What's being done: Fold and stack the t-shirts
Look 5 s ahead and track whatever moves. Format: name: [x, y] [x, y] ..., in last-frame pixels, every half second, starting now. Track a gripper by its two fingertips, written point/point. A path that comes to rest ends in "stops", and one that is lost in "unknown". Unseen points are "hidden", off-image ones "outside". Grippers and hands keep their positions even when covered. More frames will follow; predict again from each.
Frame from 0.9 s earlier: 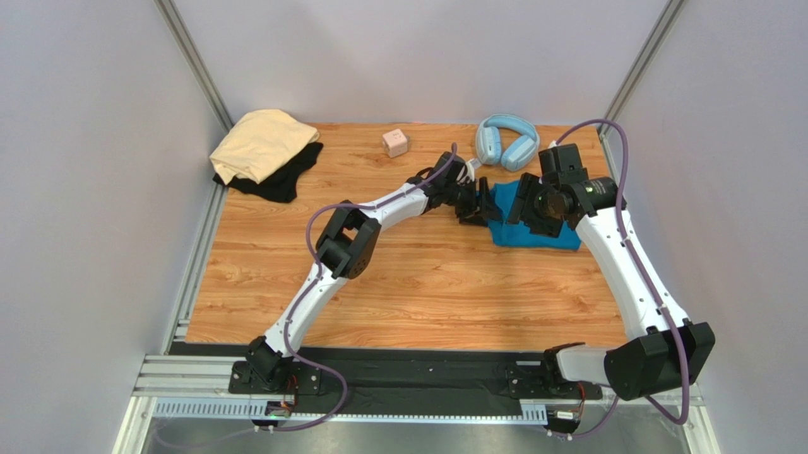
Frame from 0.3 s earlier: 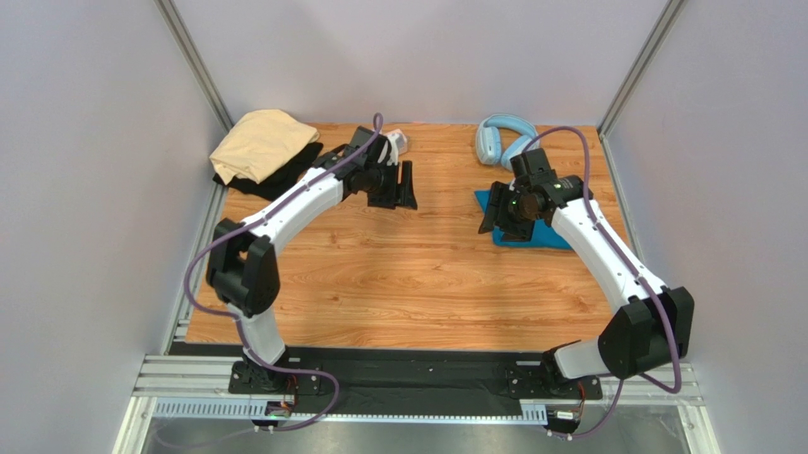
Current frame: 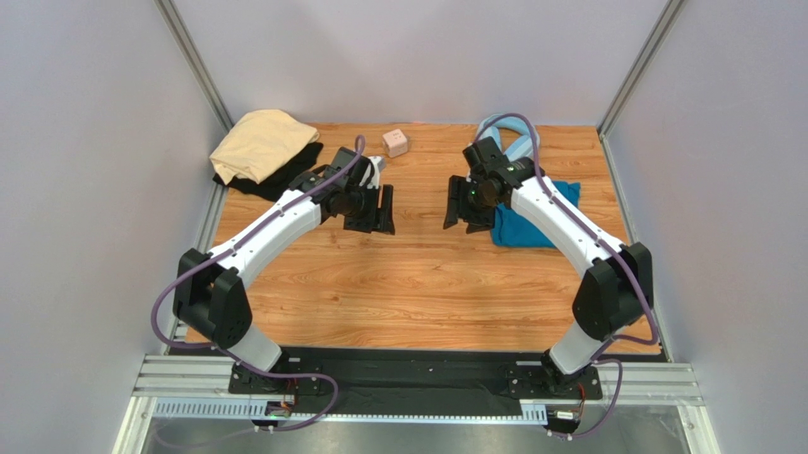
robot's left gripper: [373, 231]/[394, 232] [353, 239]/[377, 240] [362, 230]/[385, 230] [360, 229]/[383, 228] [360, 229]/[383, 228] [359, 229]/[382, 227] [359, 229]/[381, 227] [391, 229]/[410, 225] [436, 212]/[454, 209] [443, 222]/[461, 219] [448, 226]/[467, 223]
robot's right gripper: [446, 227]/[467, 230] [437, 216]/[458, 218] [441, 215]/[463, 215] [440, 216]/[462, 217] [440, 218]/[461, 219] [439, 220]/[461, 221] [439, 221]/[460, 221] [449, 216]/[471, 217] [462, 212]/[484, 214] [464, 214]/[486, 217] [465, 219]/[487, 222]

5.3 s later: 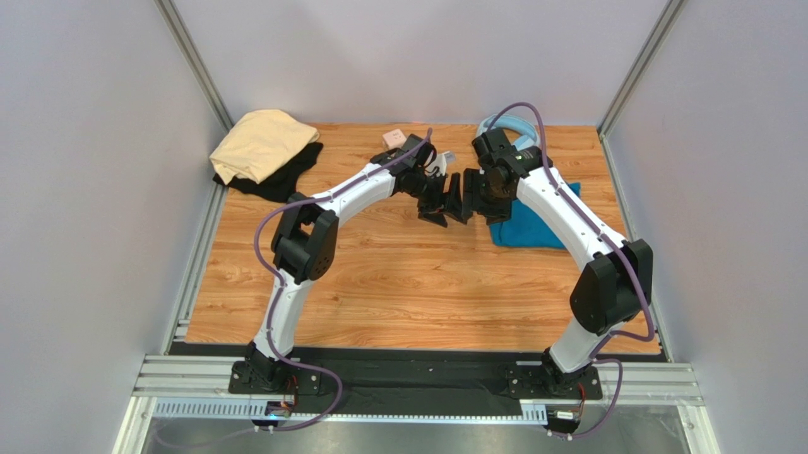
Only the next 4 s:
robot's left gripper: [449, 226]/[467, 223] [449, 228]/[468, 224] [451, 228]/[469, 224] [452, 228]/[470, 224] [447, 239]/[465, 234] [434, 247]/[454, 245] [407, 237]/[428, 234] [386, 226]/[408, 221] [386, 233]/[408, 226]
robot's right gripper: [466, 219]/[488, 222] [466, 220]/[488, 223] [466, 220]/[488, 223] [466, 220]/[488, 223] [463, 222]/[484, 225] [457, 220]/[477, 224] [453, 222]/[472, 225] stops

